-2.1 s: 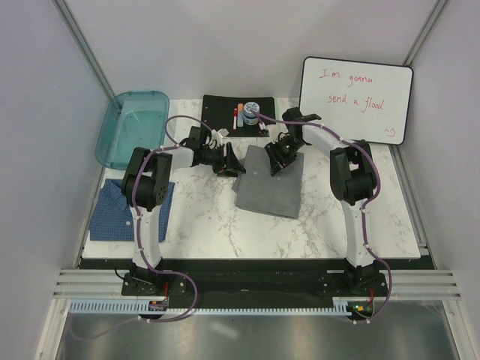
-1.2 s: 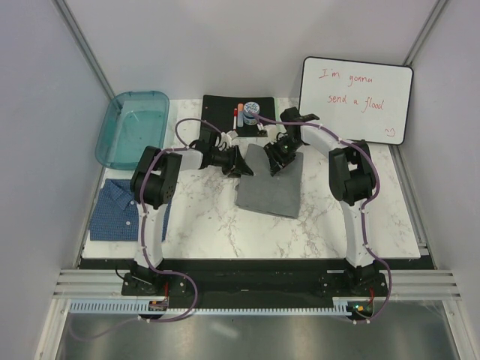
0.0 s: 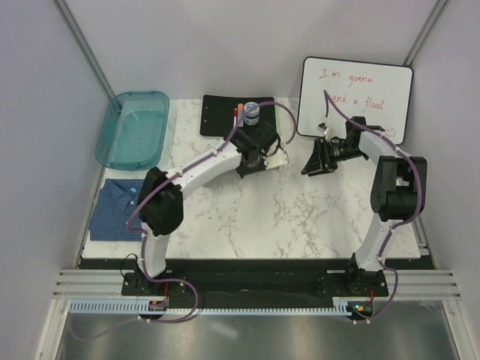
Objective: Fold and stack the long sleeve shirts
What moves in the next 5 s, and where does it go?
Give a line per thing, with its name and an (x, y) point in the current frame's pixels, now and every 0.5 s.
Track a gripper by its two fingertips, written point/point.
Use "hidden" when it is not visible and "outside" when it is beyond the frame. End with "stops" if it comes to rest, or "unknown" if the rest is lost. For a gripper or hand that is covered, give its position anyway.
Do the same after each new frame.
grey collared shirt: hidden (247, 197) (246, 197) (244, 194) (241, 192) (241, 201) (266, 231) (271, 238) (266, 223) (261, 209) (261, 209)
robot's left gripper: (241, 170)/(241, 170) (268, 204)/(276, 224) (231, 175)/(240, 185) (243, 222)/(247, 227) (236, 164)/(242, 169) (228, 189)/(230, 191) (252, 209)/(258, 211) (224, 171)/(237, 173) (209, 176)/(224, 179) (219, 182)/(225, 188) (251, 170)/(257, 179)
robot's right gripper: (302, 172)/(308, 174) (307, 189)/(313, 193) (290, 201)/(296, 205) (275, 176)/(275, 176) (288, 166)/(292, 166) (278, 217)/(279, 217) (299, 188)/(303, 188) (304, 222)/(307, 220) (287, 201)/(287, 201) (289, 165)/(292, 162) (292, 177)/(294, 176)

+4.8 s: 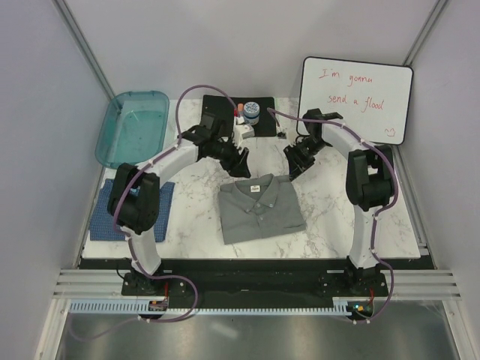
grey collared shirt: (261, 209) (261, 208) (262, 205) (262, 205) (262, 205) (262, 205) (261, 204) (259, 195) (260, 197) stops
robot's left gripper: (243, 167)/(250, 176) (256, 177)/(257, 178) (241, 163)/(248, 169) (216, 187)/(225, 191) (217, 195)/(225, 197) (220, 192)/(227, 194) (225, 190)/(225, 190) (218, 181)/(224, 182) (241, 196)/(248, 202) (235, 218)/(244, 212) (193, 174)/(208, 172)
robot's right gripper: (291, 179)/(293, 177) (293, 176)/(295, 174) (292, 176)/(297, 172) (291, 178)/(297, 175) (289, 179)/(293, 178) (288, 181)/(293, 180) (291, 179)/(291, 179) (291, 173)/(296, 172) (266, 194)/(274, 190) (279, 207)/(285, 215) (266, 200)/(270, 195)

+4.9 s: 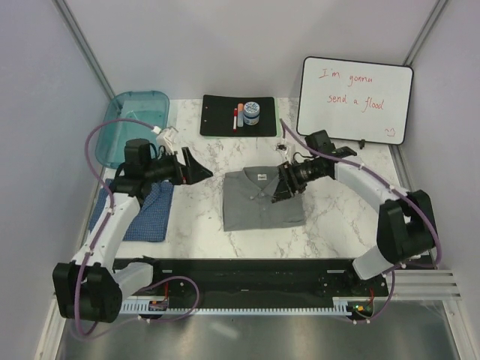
grey collared shirt: (263, 199) (263, 199) (263, 199) (264, 198) (263, 197) (256, 205) (250, 212) (224, 210) (192, 204) (159, 199) (151, 200)
robot's left gripper: (198, 174)/(212, 174) (185, 200)/(202, 189) (188, 205)/(205, 193) (212, 213)/(225, 200) (225, 211)/(235, 196) (232, 208)/(240, 196) (231, 211)/(231, 211) (193, 193)/(193, 193) (160, 192)/(160, 192) (147, 187)/(147, 187) (140, 184)/(140, 184)
robot's right gripper: (272, 201)/(277, 197) (230, 228)/(232, 221) (227, 226)/(228, 224) (231, 215)/(231, 215) (231, 215)/(231, 215) (229, 215)/(229, 215) (219, 219)/(220, 216) (240, 203)/(249, 182) (255, 207)/(266, 187) stops

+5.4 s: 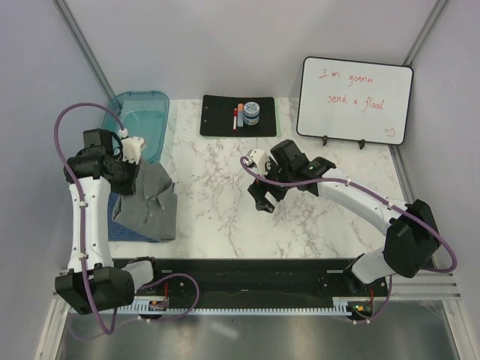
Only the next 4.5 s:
grey collared shirt: (146, 202) (140, 202) (134, 203) (131, 203) (131, 203) (133, 207) stops
robot's left gripper: (134, 191)/(134, 191) (119, 189)/(119, 189) (107, 197)/(107, 197) (86, 197)/(106, 199) (86, 187)/(107, 191) (108, 219)/(127, 221) (95, 193)/(113, 193) (99, 186)/(107, 186) (96, 190)/(109, 188) (114, 130)/(142, 138)
robot's right gripper: (257, 207)/(268, 188) (258, 210)/(269, 191) (259, 213)/(270, 194) (262, 212)/(273, 193) (280, 194)/(294, 177) (284, 196)/(298, 180) (286, 194)/(301, 178) (286, 194)/(301, 178) (286, 194)/(301, 179) (294, 172)/(312, 159)

